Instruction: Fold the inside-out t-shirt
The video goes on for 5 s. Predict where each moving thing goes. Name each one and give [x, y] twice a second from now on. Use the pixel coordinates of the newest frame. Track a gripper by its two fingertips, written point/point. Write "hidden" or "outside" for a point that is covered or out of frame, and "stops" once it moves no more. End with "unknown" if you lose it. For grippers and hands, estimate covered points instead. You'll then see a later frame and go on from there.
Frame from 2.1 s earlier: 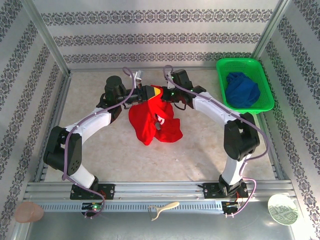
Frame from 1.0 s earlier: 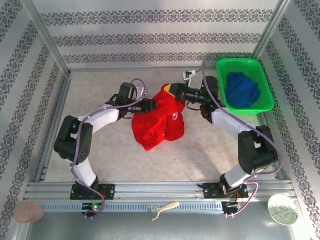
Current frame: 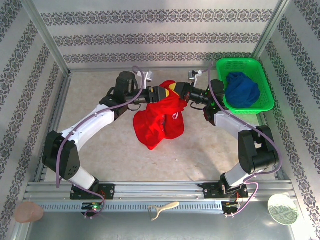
red t-shirt: [161, 116] [161, 116] [161, 117] [162, 114] [162, 115] [162, 117] [163, 119] [163, 122] stops
robot's left gripper: [163, 94]/[168, 93] [163, 97]/[168, 97] [166, 97]/[166, 97] [169, 64]/[169, 64] [165, 68]/[165, 68] [177, 71]/[180, 70] [155, 90]/[163, 87] [169, 107]/[177, 104] [173, 108]/[177, 107] [158, 112]/[158, 112] [153, 122]/[153, 122]
robot's right gripper: [170, 87]/[170, 87] [170, 87]/[170, 87] [170, 88]/[170, 88] [187, 87]/[189, 93] [169, 83]/[178, 86] [176, 92]/[176, 92] [183, 109]/[184, 109] [183, 111]/[183, 111] [183, 113]/[183, 113] [199, 122]/[206, 127] [179, 120]/[187, 122]

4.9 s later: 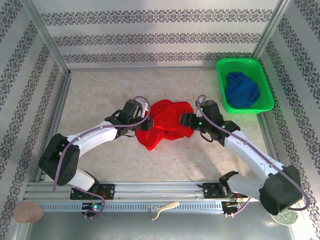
red t-shirt: [165, 122] [164, 122] [167, 89] [176, 73] [182, 99] [184, 97] [184, 97] [189, 86] [185, 66] [179, 55] [183, 72]
robot's left gripper: [153, 123]/[153, 123] [153, 121]/[153, 121] [149, 39]/[149, 39] [148, 20]/[148, 20] [141, 72]/[149, 68] [146, 131]/[155, 126] [150, 143]/[160, 139] [160, 136]/[160, 136] [97, 5]/[97, 5] [94, 10]/[94, 9] [92, 23]/[93, 21]
robot's right gripper: [182, 119]/[191, 121] [175, 124]/[181, 125] [201, 43]/[201, 43] [213, 19]/[213, 19] [215, 27]/[215, 27] [224, 23]/[224, 23] [222, 22]/[222, 22] [227, 23]/[227, 23] [275, 5]/[275, 5] outside outside

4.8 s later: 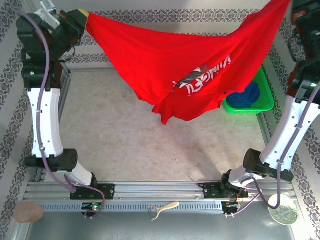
red t-shirt: [190, 60] [174, 90] [167, 103] [167, 104] [167, 104] [169, 102] [176, 92] [178, 89] [176, 90] [171, 116] [169, 122]
robot's left gripper: [86, 14]/[86, 14] [109, 54]/[112, 46] [131, 118]/[141, 114] [138, 120]/[148, 117] [138, 123]/[148, 120] [140, 125]/[147, 123] [138, 100]/[138, 100] [68, 7]/[68, 7] [90, 60]/[90, 60] [118, 146]/[124, 141] [126, 130]/[134, 126]
robot's right gripper: outside [220, 25]/[220, 25] [214, 66]/[214, 66] [214, 70]/[214, 70] [215, 69]/[215, 69] [215, 67]/[216, 67] [224, 55]/[224, 55] [278, 1]/[278, 1] [254, 21]/[254, 21] [218, 123]/[218, 124] [219, 121]/[219, 121]

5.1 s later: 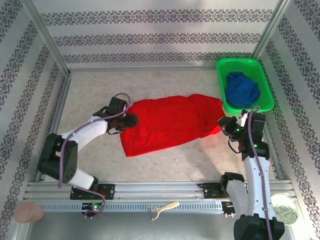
red t-shirt: [169, 122] [169, 122] [170, 121] [181, 100] [181, 50] [176, 53] [171, 56] [169, 62] [174, 77] [175, 95] [161, 121]
robot's left gripper: [129, 125]/[137, 123] [131, 128]/[138, 127] [135, 128]/[137, 128] [131, 74]/[131, 74] [83, 12]/[83, 12] outside outside [80, 10]/[80, 10] [79, 6]/[79, 6] [107, 123]/[107, 123] [104, 138]/[105, 137]
robot's right gripper: [219, 120]/[219, 120] [220, 116]/[220, 116] [220, 114]/[220, 114] [233, 74]/[233, 74] [303, 8]/[303, 8] outside outside outside [272, 2]/[271, 3] [212, 132]/[213, 132] [207, 150]/[210, 156]

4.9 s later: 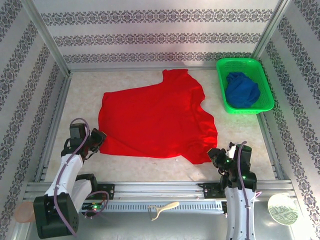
robot's left gripper: [105, 136]/[105, 136] [93, 134]/[98, 124] [94, 92]/[101, 86] [104, 93]/[112, 92] [101, 95]/[108, 94] [103, 98]/[108, 97] [105, 92]/[105, 92] [92, 90]/[97, 85] [103, 81]/[109, 78] [100, 88]/[106, 85] [119, 90]/[125, 86]
robot's right gripper: [208, 152]/[209, 154] [220, 121]/[225, 128] [189, 103]/[194, 109] [175, 89]/[180, 94] [179, 93]/[184, 97] [184, 97]/[188, 102] [192, 102]/[196, 106] [194, 104]/[197, 108] [194, 104]/[198, 108] [194, 104]/[198, 108] [189, 81]/[193, 85]

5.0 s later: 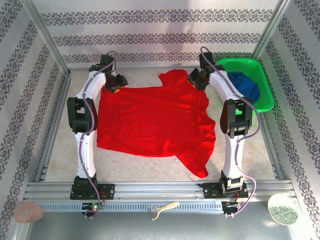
red t-shirt: [159, 120] [159, 120] [157, 112] [156, 112] [156, 112] [156, 112] [155, 112] [154, 112] [155, 110] [158, 107] [158, 106]
robot's left gripper: [118, 90]/[125, 86] [120, 92]/[126, 87] [118, 81]/[122, 75] [121, 81]/[127, 75] [118, 108]/[125, 103] [116, 109]/[123, 104] [113, 110]/[119, 105] [113, 99]/[120, 93] [116, 106]/[122, 99] [117, 98]/[123, 92] [105, 116]/[114, 109]
robot's right gripper: [189, 81]/[193, 85] [188, 91]/[191, 96] [192, 79]/[194, 84] [183, 85]/[188, 90] [203, 103]/[210, 108] [200, 106]/[203, 108] [210, 108]/[210, 108] [189, 106]/[196, 110] [187, 114]/[192, 119] [191, 102]/[196, 107] [198, 114]/[205, 119]

